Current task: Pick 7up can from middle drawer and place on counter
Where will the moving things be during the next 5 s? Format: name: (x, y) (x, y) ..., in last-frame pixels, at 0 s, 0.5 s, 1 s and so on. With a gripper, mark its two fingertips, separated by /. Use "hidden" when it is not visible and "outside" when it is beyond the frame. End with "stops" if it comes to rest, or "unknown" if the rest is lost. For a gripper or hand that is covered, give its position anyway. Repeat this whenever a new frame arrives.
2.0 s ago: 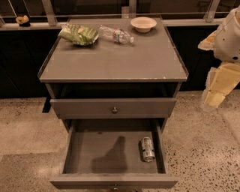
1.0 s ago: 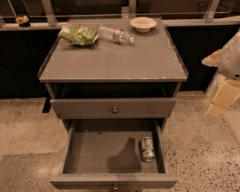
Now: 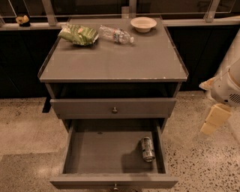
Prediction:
robot gripper with tan fingers: (200, 86)/(203, 136) (206, 115)/(209, 164) (213, 145)/(216, 190) (205, 171)/(205, 190) (184, 177)/(184, 190) (182, 174)/(181, 190) (174, 167)/(172, 190) (157, 153)/(155, 190) (153, 144)/(150, 187) (148, 133)/(146, 177) (148, 127)/(144, 167)

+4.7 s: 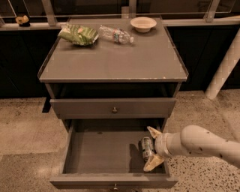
robot gripper with tan fingers: (147, 127)/(145, 170) (148, 126)/(144, 165) (149, 128)/(144, 164) (148, 129)/(143, 164) (147, 128)/(142, 160) (147, 129)/(142, 161) (148, 132)/(145, 164) (148, 133)/(144, 165) (147, 136)/(144, 165) (147, 137)/(144, 164) (147, 137)/(144, 163)

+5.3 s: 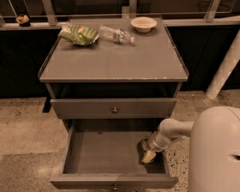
silver-green 7up can: (148, 150) (149, 150) (150, 149) (151, 149) (153, 146) (155, 142) (156, 138) (158, 133) (161, 129) (164, 124) (169, 114)
robot gripper with tan fingers: (147, 138)/(144, 162) (147, 138)/(145, 163) (149, 136)/(145, 163) (149, 135)/(146, 165) (151, 131)/(147, 164) (153, 125)/(149, 160) (154, 121)/(150, 157) (155, 114)/(152, 155) (157, 110)/(155, 153) (160, 104)/(159, 147) (164, 95)/(164, 136)

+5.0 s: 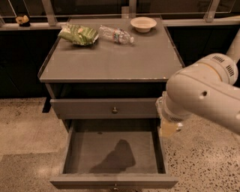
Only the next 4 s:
silver-green 7up can: (169, 114) (178, 93) (184, 72) (181, 68) (173, 57) (166, 51) (158, 46) stops
robot gripper with tan fingers: (164, 95)/(164, 136) (172, 74)/(173, 113) (178, 52)/(180, 94) (174, 49)/(177, 89) (166, 39)/(173, 77) (159, 35)/(167, 69) (151, 31)/(159, 61) stops

